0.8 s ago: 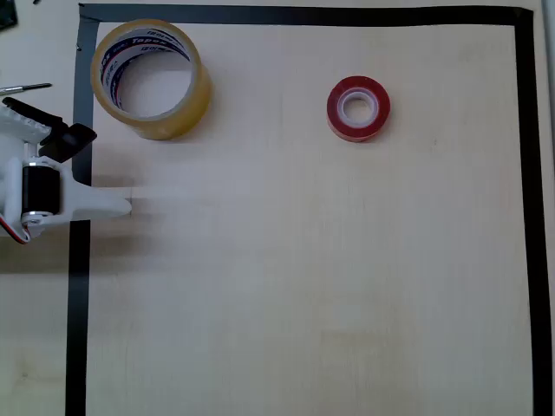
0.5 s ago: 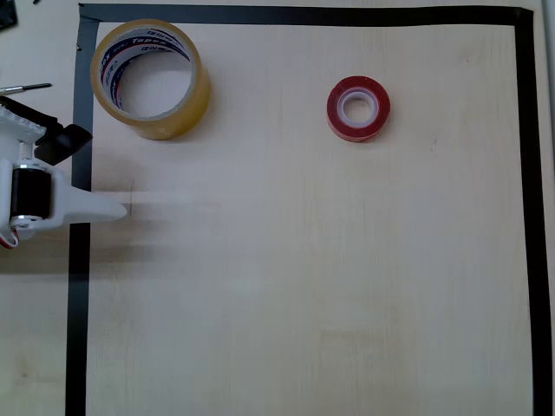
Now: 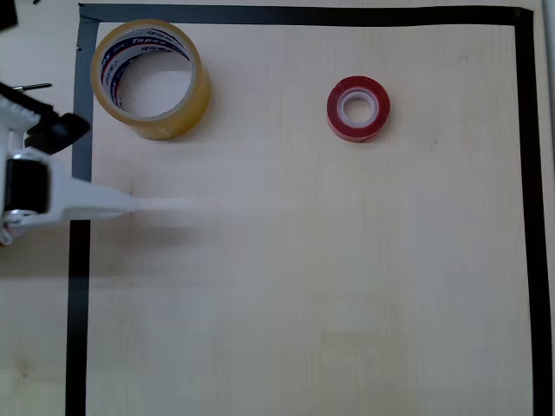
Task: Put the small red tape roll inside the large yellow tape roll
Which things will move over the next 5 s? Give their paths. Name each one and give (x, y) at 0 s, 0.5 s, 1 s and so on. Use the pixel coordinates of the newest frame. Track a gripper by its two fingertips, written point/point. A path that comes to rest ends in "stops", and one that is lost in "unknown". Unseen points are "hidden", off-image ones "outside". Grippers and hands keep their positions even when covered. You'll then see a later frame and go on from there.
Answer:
small red tape roll: (358, 108) (358, 108) (358, 108) (358, 108) (358, 108) (358, 108) (358, 108) (345, 117) (336, 126) (328, 136) (319, 142)
gripper: (126, 210)/(137, 207) (197, 182)/(236, 172) (248, 149)/(280, 133) (290, 140)/(321, 122) (309, 112)/(340, 89) (315, 112)/(348, 87) (315, 140)/(348, 120) (316, 142)/(338, 128) (308, 147)/(318, 141) (299, 168)/(309, 163) (296, 164)/(307, 157)

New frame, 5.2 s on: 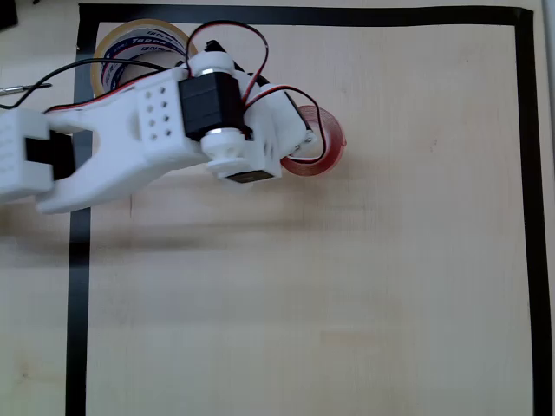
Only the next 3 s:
small red tape roll: (310, 140) (212, 78) (136, 74) (148, 68) (160, 86) stops
gripper: (286, 164)/(297, 157) (182, 107)/(194, 98) (112, 103)/(122, 94) (128, 96)/(137, 87) (127, 94)/(155, 67) (167, 163)/(202, 145) (134, 199)/(158, 189)

